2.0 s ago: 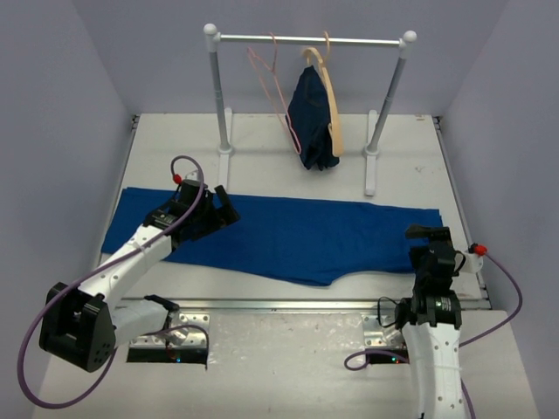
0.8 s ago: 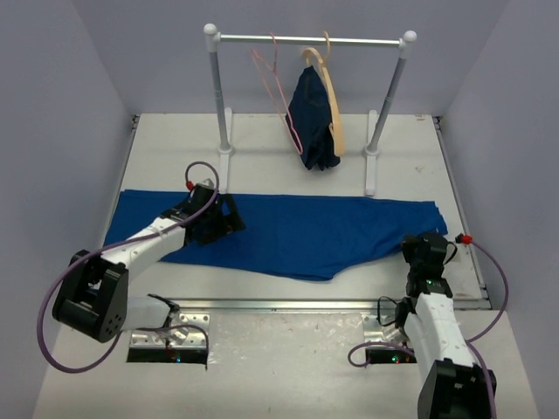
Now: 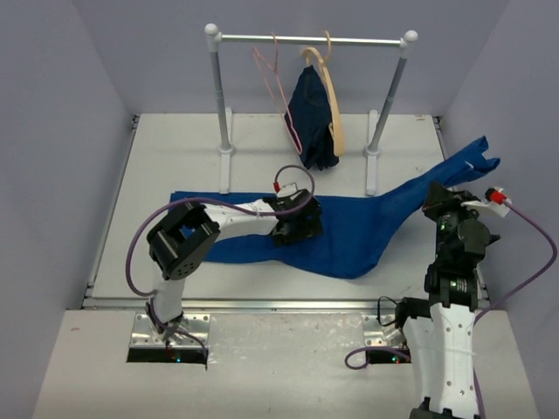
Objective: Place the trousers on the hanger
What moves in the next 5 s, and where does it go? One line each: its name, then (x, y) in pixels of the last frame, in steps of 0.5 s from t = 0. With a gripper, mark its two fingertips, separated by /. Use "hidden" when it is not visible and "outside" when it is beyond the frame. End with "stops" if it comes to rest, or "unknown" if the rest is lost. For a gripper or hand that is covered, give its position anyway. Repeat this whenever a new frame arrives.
blue trousers: (328, 223) (308, 224) (284, 228) (264, 236) (257, 237) (253, 237) (252, 238) (254, 238) (267, 234) stops
robot's left gripper: (291, 242)/(318, 236) (279, 256)/(307, 248) (208, 232)/(233, 214) (160, 243)/(182, 219) (149, 240)/(173, 218) (133, 241)/(154, 216) (118, 246)/(138, 219) (162, 240)/(186, 221) (155, 238)/(178, 215) (164, 224)/(189, 206) (173, 219)/(199, 205)
robot's right gripper: (433, 182)/(433, 182) (379, 169)/(379, 169) (306, 190)/(306, 190) (251, 207)/(251, 207) (251, 190)/(251, 190) (220, 204)/(220, 204) (212, 232)/(232, 210) (281, 247)/(309, 247) (305, 236)/(331, 235) (310, 198)/(337, 195) (278, 135)/(306, 135)

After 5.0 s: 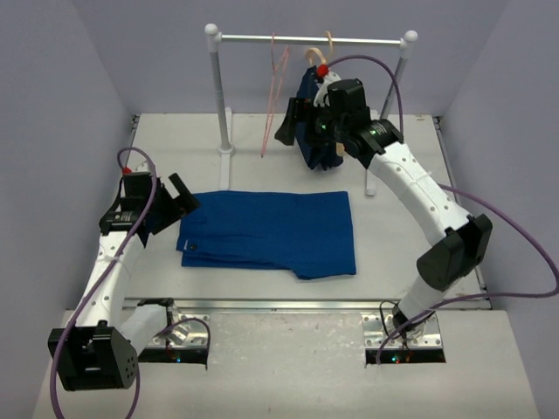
blue trousers: (271, 232) (271, 232) (271, 232) (271, 232) (271, 232) (271, 232) (277, 232) (290, 231) (313, 237) (324, 242) (331, 243)
pink wire hanger: (274, 93) (279, 93) (285, 92) (291, 89) (287, 120) (273, 186) (276, 207) (275, 220) (282, 228) (299, 234) (310, 235)
robot's left gripper: (173, 219)/(199, 205) (179, 217)/(204, 204) (181, 216)/(206, 204) (182, 216)/(206, 203) (173, 226)/(199, 210) (179, 264)/(201, 245) (203, 251)/(207, 248) (211, 229)/(216, 227) (261, 232)/(266, 231) (296, 242)/(300, 242) (309, 249)/(319, 250)
robot's right gripper: (278, 135)/(306, 134) (254, 137)/(282, 136) (280, 142)/(284, 142) (287, 128)/(287, 128) (299, 155)/(299, 155) (293, 241)/(293, 241) (289, 282)/(289, 282) (277, 283)/(277, 283) (281, 281)/(281, 281) (298, 285)/(298, 285) (305, 287)/(305, 287)

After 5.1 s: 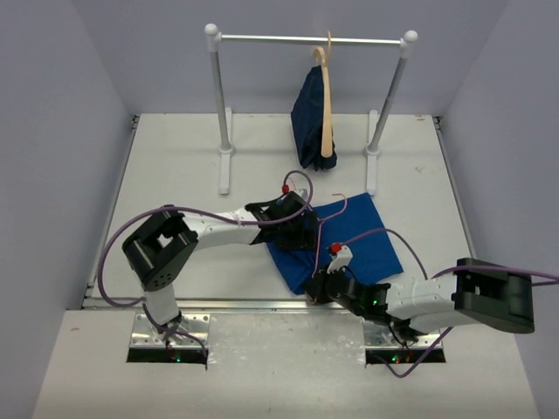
blue trousers: (332, 244) (332, 244) (332, 243) (334, 243) (331, 244) (325, 244) (319, 243) (316, 242) (313, 242) (311, 244) (308, 250)
pink wire hanger: (311, 236) (307, 236) (305, 236) (309, 237) (286, 235) (279, 234) (274, 233) (268, 232) (264, 236) (259, 245) (253, 258)
robot's left gripper: (297, 245)/(317, 246) (272, 232)/(286, 231) (299, 256)/(299, 256) (306, 237)/(307, 237) (259, 232)/(279, 225) (263, 224)/(273, 216) (255, 232)/(274, 217) (255, 214)/(270, 200) (264, 217)/(264, 217) (257, 227)/(257, 227) (255, 240)/(255, 240)
robot's right gripper: (305, 287)/(305, 287) (305, 287)/(305, 287) (307, 288)/(307, 288) (314, 292)/(314, 292) (306, 291)/(306, 291) (296, 289)/(296, 289) (292, 287)/(292, 287) (289, 287)/(289, 287) (279, 293)/(290, 285) (295, 269)/(318, 259) (286, 234)/(311, 231)

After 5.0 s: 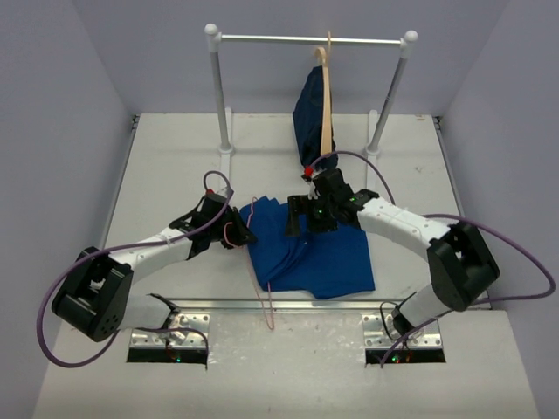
blue trousers: (308, 250) (306, 252) (304, 255) (314, 260) (325, 260) (315, 260) (277, 225) (288, 224) (285, 232) (279, 234) (276, 235)
pink wire hanger: (253, 258) (250, 262) (248, 262) (254, 250) (261, 244) (252, 243) (228, 237) (239, 245) (236, 246) (231, 246) (229, 246)
robot's left gripper: (255, 240)/(255, 240) (254, 246)/(254, 246) (250, 244)/(250, 244) (251, 223)/(251, 223) (258, 230)/(258, 230) (248, 224)/(248, 224) (233, 224)/(233, 224) (234, 230)/(234, 230) (239, 226)/(239, 226) (234, 225)/(234, 225) (233, 224)/(233, 224)
robot's right gripper: (287, 235)/(311, 232) (284, 243)/(299, 243) (281, 245)/(284, 244) (315, 258)/(318, 257) (353, 251)/(356, 252) (343, 252)/(347, 252) (277, 201)/(280, 201) (301, 201)/(304, 201) (327, 227)/(331, 227) (327, 236)/(353, 234) (314, 246)/(314, 246)

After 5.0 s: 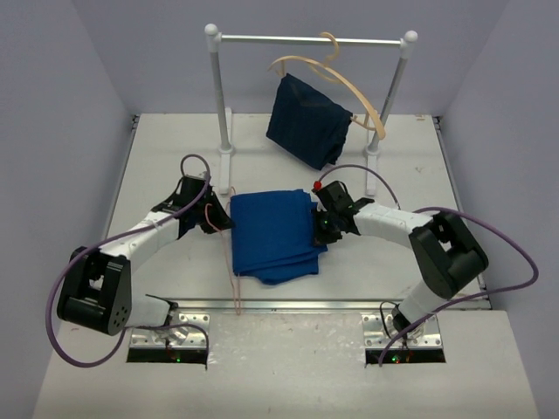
blue trousers: (276, 235) (269, 237) (267, 237) (265, 237) (265, 237) (264, 237) (263, 237) (256, 235) (239, 217) (245, 193) (270, 168)
pink wire hanger: (229, 246) (225, 248) (226, 247) (225, 247) (224, 248) (220, 246) (216, 244) (206, 239) (204, 206) (231, 169) (261, 126)
robot's left gripper: (232, 224)/(232, 224) (228, 224)/(228, 224) (230, 224)/(230, 224) (225, 226)/(225, 226) (223, 227)/(223, 227) (198, 233)/(221, 217) (165, 234)/(185, 210) (132, 260)/(143, 230) (150, 240)/(169, 216) (159, 236)/(178, 214) (162, 235)/(182, 215)
robot's right gripper: (313, 245)/(313, 245) (281, 244)/(301, 235) (223, 285)/(245, 266) (223, 280)/(230, 274) (225, 282)/(225, 282) (218, 283)/(218, 283) (212, 281)/(212, 281) (199, 275)/(199, 275) (196, 230)/(196, 230) (225, 190)/(225, 190) (248, 147)/(248, 147)

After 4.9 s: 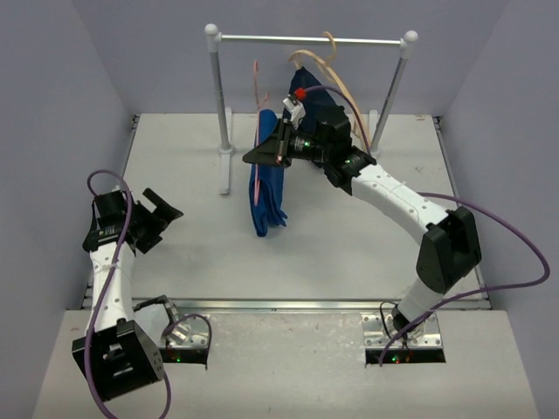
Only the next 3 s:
blue trousers: (267, 175) (278, 145) (273, 140) (274, 145) stops
pink wire hanger: (259, 134) (271, 96) (273, 84) (276, 98) stops
robot's left gripper: (161, 236)/(181, 215) (164, 232)/(183, 212) (167, 230)/(186, 211) (168, 229)/(188, 211) (169, 229)/(189, 211) (162, 189)/(190, 174) (119, 202)/(153, 186)
robot's right gripper: (244, 158)/(244, 158) (260, 110)/(260, 110) (259, 103)/(259, 103) (263, 122)/(263, 122) (272, 131)/(279, 141) (327, 165)/(354, 163) (392, 222)/(429, 222)

